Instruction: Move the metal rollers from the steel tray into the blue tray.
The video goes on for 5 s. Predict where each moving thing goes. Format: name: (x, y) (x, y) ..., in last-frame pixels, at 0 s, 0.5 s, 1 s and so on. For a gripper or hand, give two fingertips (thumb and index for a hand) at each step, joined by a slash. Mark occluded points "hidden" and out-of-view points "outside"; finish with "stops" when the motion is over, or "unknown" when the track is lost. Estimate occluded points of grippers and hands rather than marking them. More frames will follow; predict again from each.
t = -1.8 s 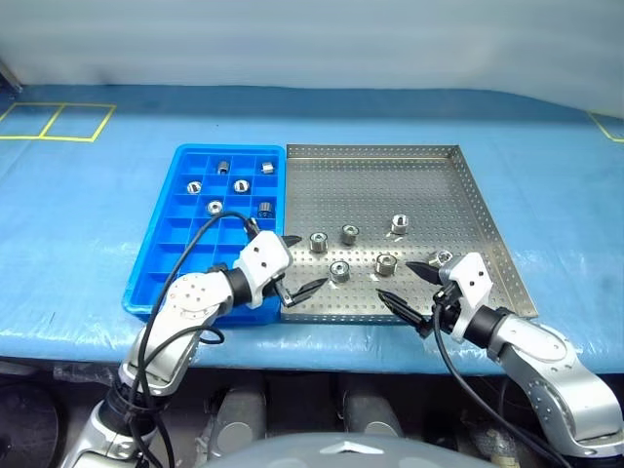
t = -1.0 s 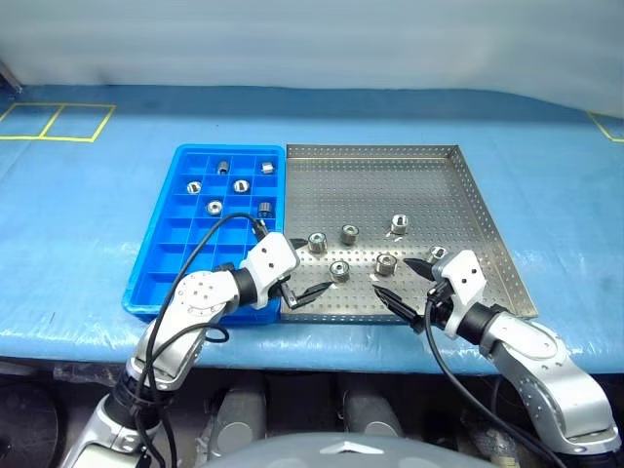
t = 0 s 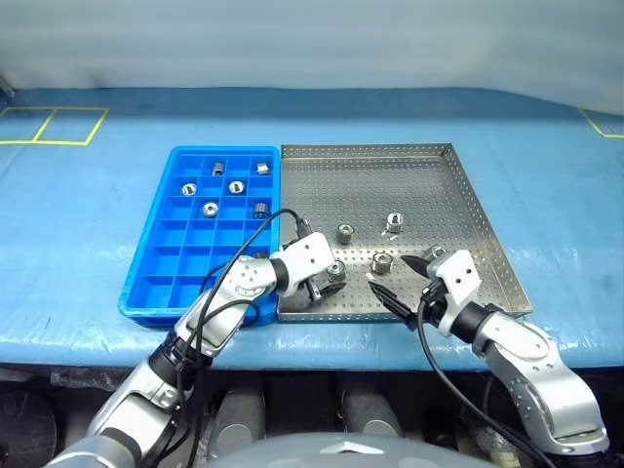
metal roller: (335, 271) (332, 271) (333, 265) (287, 226) hidden hidden (181, 228) (176, 231) (169, 234) stops
metal roller: (314, 243) (311, 242) hidden (318, 243) (329, 244) (331, 244) (325, 243) (318, 243) hidden hidden hidden
metal roller: (345, 234) (342, 234) (341, 234) (348, 235) (362, 237) (364, 238) (357, 236) (349, 235) (344, 234) stops
metal roller: (395, 222) (391, 222) (391, 222) (397, 224) (413, 229) (416, 230) (408, 228) (399, 225) (392, 223) stops
metal roller: (434, 255) (430, 254) (430, 254) (438, 257) (451, 265) (454, 267) (448, 262) (440, 258) hidden hidden hidden
left gripper: (327, 248)/(346, 284) (333, 255)/(350, 292) (332, 253)/(347, 274) (282, 218)/(304, 231) (199, 215)/(226, 217) (172, 214)/(216, 216) (270, 199)/(316, 223) (306, 212)/(340, 242) (310, 219)/(336, 251) stops
right gripper: (369, 282)/(401, 256) (367, 280)/(400, 254) (361, 284)/(392, 257) (343, 285)/(369, 254) (334, 279)/(357, 247) (334, 276)/(358, 246) (340, 275)/(367, 246) (343, 277)/(372, 248) stops

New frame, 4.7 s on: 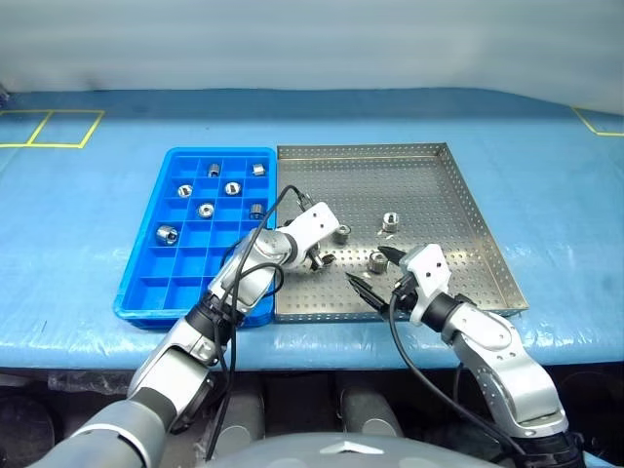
metal roller: (167, 235) (166, 235) (166, 235) (173, 231) (195, 221) (202, 218) (201, 218) (168, 233) (162, 236) stops
metal roller: hidden hidden hidden (277, 223) (189, 244) hidden hidden (151, 294) stops
metal roller: (342, 234) (342, 234) (341, 233) (347, 234) (366, 238) (372, 240) (371, 240) (343, 234) hidden hidden hidden
metal roller: (390, 222) (390, 222) (390, 222) (397, 224) (418, 232) (426, 236) (425, 235) (392, 223) stops
metal roller: hidden hidden hidden (437, 257) (457, 269) (465, 274) (464, 273) (432, 254) stops
left gripper: (308, 223)/(335, 256) (307, 223)/(333, 248) (306, 222)/(331, 240) (270, 215)/(296, 226) (176, 242)/(205, 247) (187, 250)/(221, 257) (264, 185)/(323, 205) (330, 212)/(361, 241) (330, 212)/(360, 243) (312, 199)/(346, 227) (311, 189)/(343, 218)
right gripper: (345, 272)/(377, 247) (341, 277)/(371, 249) (337, 282)/(365, 252) (329, 285)/(353, 251) (328, 283)/(348, 246) (326, 280)/(347, 244) (339, 268)/(367, 236) (358, 281)/(390, 252) (360, 279)/(393, 251) (359, 276)/(392, 248) (356, 278)/(386, 248)
white-gloved hand: outside outside outside (558, 372)/(541, 363) (570, 390)/(556, 381) (579, 387)/(564, 378) (589, 325)/(568, 310) (346, 218)/(346, 209) (343, 209)/(339, 199) (384, 185)/(370, 179) (554, 290)/(542, 282)

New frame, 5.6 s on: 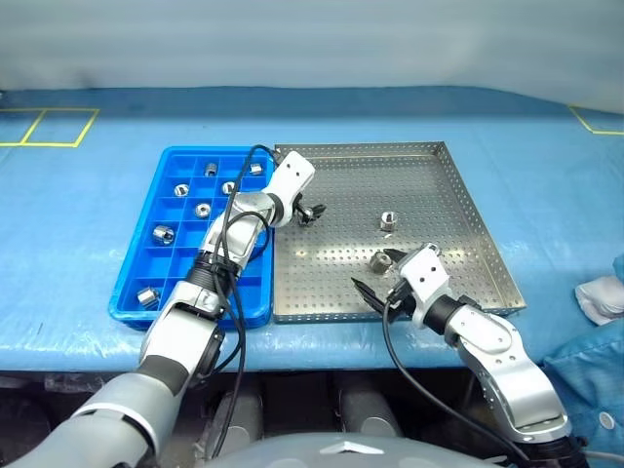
metal roller: (163, 235) (160, 237) (160, 236) (162, 235) (173, 230) (186, 225) (198, 219) (190, 223) (184, 225) stops
metal roller: (148, 296) (145, 299) (145, 299) (147, 298) (156, 291) (166, 284) (176, 278) (170, 282) (165, 285) stops
metal roller: (306, 216) (304, 216) (304, 209) (308, 192) hidden hidden hidden (213, 253) (208, 253) stops
metal roller: (380, 262) (378, 261) (377, 261) (378, 262) hidden hidden hidden hidden (383, 251) (345, 251) (332, 260)
metal roller: (388, 221) (385, 220) (385, 221) (387, 221) (397, 225) (409, 229) (421, 234) hidden hidden hidden (406, 227)
metal roller: (429, 254) (426, 251) (426, 251) (427, 252) (437, 258) (449, 264) (460, 270) hidden hidden hidden (446, 262)
left gripper: (293, 181)/(326, 207) (295, 196)/(322, 225) (299, 200)/(320, 215) (303, 183)/(326, 194) (278, 190)/(310, 198) (253, 196)/(299, 203) (227, 203)/(289, 209) (288, 219)/(332, 247) (315, 228)/(346, 261) (320, 230)/(346, 265) (292, 227)/(322, 255)
right gripper: (351, 277)/(383, 250) (349, 275)/(382, 248) (342, 275)/(374, 247) (330, 275)/(360, 244) (324, 273)/(352, 241) (328, 266)/(357, 237) (332, 259)/(362, 232) (353, 261)/(385, 238) (368, 266)/(400, 246) (369, 267)/(402, 248) (340, 262)/(370, 242)
white-gloved hand: (600, 324)/(585, 312) (597, 321)/(582, 309) (598, 322)/(581, 309) (599, 325)/(584, 312) (607, 338)/(594, 324) (615, 349)/(606, 334) (622, 361)/(617, 344) (537, 321)/(528, 309) (431, 276)/(419, 268) (369, 250)/(352, 241) (510, 240)/(485, 227)

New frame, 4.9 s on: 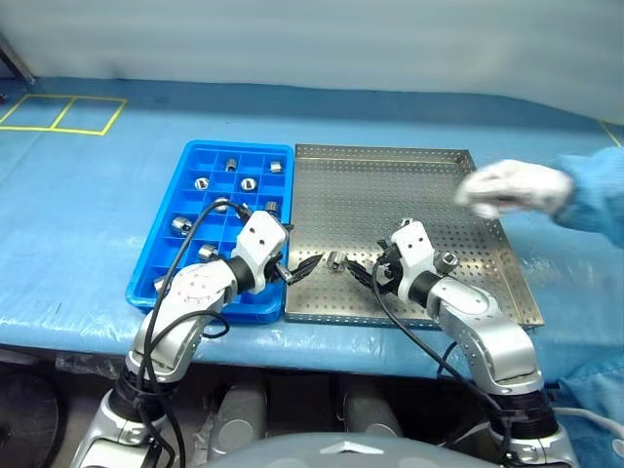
metal roller: (181, 226) (181, 226) (181, 226) (181, 226) (181, 226) (204, 217) (229, 209) (220, 212) (210, 214) (182, 225) (182, 225)
metal roller: (163, 286) (163, 286) (163, 286) (163, 286) (163, 286) hidden hidden hidden (187, 272) (163, 285) (163, 285)
metal roller: (207, 253) (207, 253) (207, 253) (207, 253) hidden (232, 244) (250, 240) (238, 246) hidden (206, 254) (206, 254)
metal roller: (336, 261) (314, 253) (300, 245) (303, 244) (300, 220) (266, 217) (253, 218) (249, 221) hidden (215, 231) (215, 231)
metal roller: (406, 227) (406, 227) (406, 227) (406, 227) (406, 227) (429, 237) (455, 251) (447, 246) (435, 240) (407, 227) (404, 230)
metal roller: (446, 262) (446, 262) (446, 262) (446, 262) (446, 262) (467, 277) (492, 295) (484, 290) (475, 281) hidden hidden
left gripper: (293, 226)/(323, 254) (287, 231)/(317, 258) (272, 233)/(301, 258) (270, 233)/(300, 258) (260, 235)/(292, 258) (207, 245)/(255, 258) (198, 250)/(249, 259) (216, 236)/(263, 251) (261, 216)/(306, 236) (300, 210)/(333, 234) (296, 214)/(329, 240)
right gripper: (346, 261)/(377, 242) (315, 263)/(342, 242) (297, 254)/(312, 242) (301, 245)/(314, 237) (300, 218)/(313, 211) (264, 215)/(278, 207) (257, 220)/(273, 203) (268, 218)/(295, 196) (344, 202)/(371, 200) (387, 212)/(409, 205) (385, 226)/(408, 212)
white-gloved hand: (485, 214)/(458, 200) (610, 344)/(591, 336) (612, 347)/(592, 338) (611, 347)/(591, 337) (611, 347)/(591, 337) (620, 372)/(611, 365) outside outside (622, 376)/(615, 370) (548, 212)/(523, 208) (220, 224)/(208, 218)

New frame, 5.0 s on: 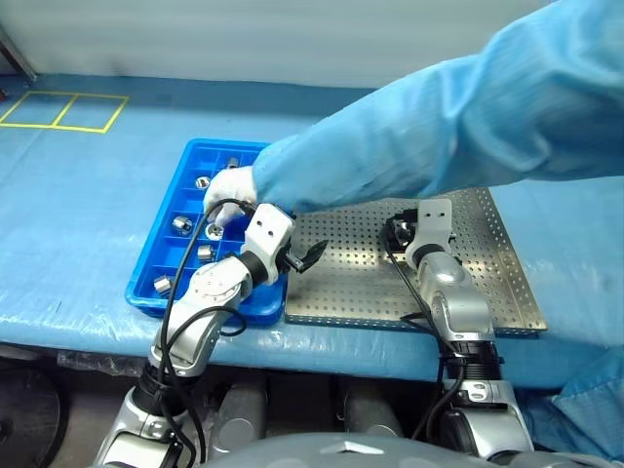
metal roller: (182, 225) (182, 225) (183, 225) (193, 221) (206, 216) (216, 212) (213, 214) (193, 222) (182, 225) stops
metal roller: (163, 285) (163, 285) (164, 285) hidden hidden hidden (189, 271) (172, 280) (164, 285) stops
metal roller: (206, 254) (206, 254) (206, 254) (215, 250) (225, 246) (235, 243) (232, 244) (215, 251) (206, 254) hidden hidden
metal roller: (215, 231) hidden (350, 266) hidden hidden hidden (371, 273) (367, 267) (362, 268) (344, 259) (315, 244)
metal roller: (404, 230) (406, 230) (354, 225) (305, 227) (263, 223) (271, 220) hidden hidden (238, 231) stops
metal roller: hidden hidden (449, 266) (459, 272) (470, 279) (480, 286) (479, 284) (458, 270) (447, 264) stops
left gripper: (296, 214)/(329, 240) (293, 216)/(326, 240) (263, 214)/(302, 236) (230, 229)/(273, 246) (201, 244)/(247, 257) (206, 245)/(251, 259) (260, 224)/(301, 245) (282, 222)/(317, 247) (286, 228)/(316, 253) (268, 235)/(300, 259) (237, 245)/(274, 266)
right gripper: (385, 226)/(408, 212) (389, 224)/(408, 214) (336, 223)/(360, 214) (290, 228)/(311, 215) (250, 228)/(269, 212) (252, 223)/(275, 203) (316, 233)/(342, 213) (342, 249)/(366, 234) (343, 255)/(361, 247) (329, 249)/(344, 242) (304, 237)/(317, 228)
white-gloved hand: (220, 224)/(208, 218) (244, 187)/(221, 184) (375, 149)/(359, 136) outside outside outside outside outside outside outside outside

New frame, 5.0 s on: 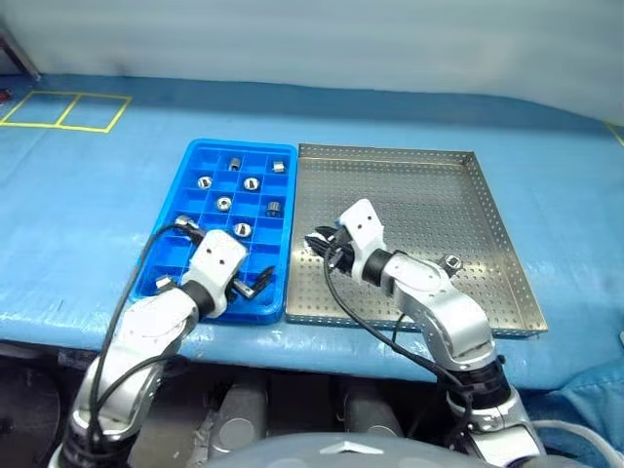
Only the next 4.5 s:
metal roller: (184, 225) (214, 214) (228, 210) (225, 213) (199, 222) (172, 232) (167, 234) (169, 233) (176, 230) (188, 224)
metal roller: (165, 285) (191, 270) (204, 263) (202, 266) (179, 279) (156, 292) (152, 294) (153, 293) (158, 290) (167, 283)
metal roller: hidden (238, 243) (247, 241) (244, 242) (221, 250) (198, 259) (194, 260) (195, 260) hidden hidden
metal roller: (315, 244) (264, 264) (264, 273) (268, 276) hidden hidden hidden hidden hidden hidden
metal roller: (242, 230) (268, 226) (281, 224) (279, 225) (256, 230) (232, 234) (228, 235) (229, 234) (235, 232) (246, 230)
metal roller: (449, 265) (476, 284) (492, 296) (490, 295) (466, 278) (441, 261) (437, 257) (438, 258) (390, 247) (310, 228)
left gripper: (237, 245)/(274, 266) (191, 262)/(236, 277) (187, 260)/(233, 274) (221, 248)/(264, 267) (277, 239)/(312, 265) (333, 230)/(360, 264) (340, 228)/(365, 261) (336, 227)/(363, 260) (303, 229)/(334, 257) (248, 233)/(287, 255)
right gripper: (304, 237)/(317, 228) (252, 262)/(263, 249) (248, 271)/(264, 249) (283, 259)/(298, 233) (346, 262)/(360, 240) (409, 265)/(421, 247) (424, 268)/(434, 246) (423, 271)/(432, 245) (378, 256)/(387, 235) (305, 230)/(313, 220)

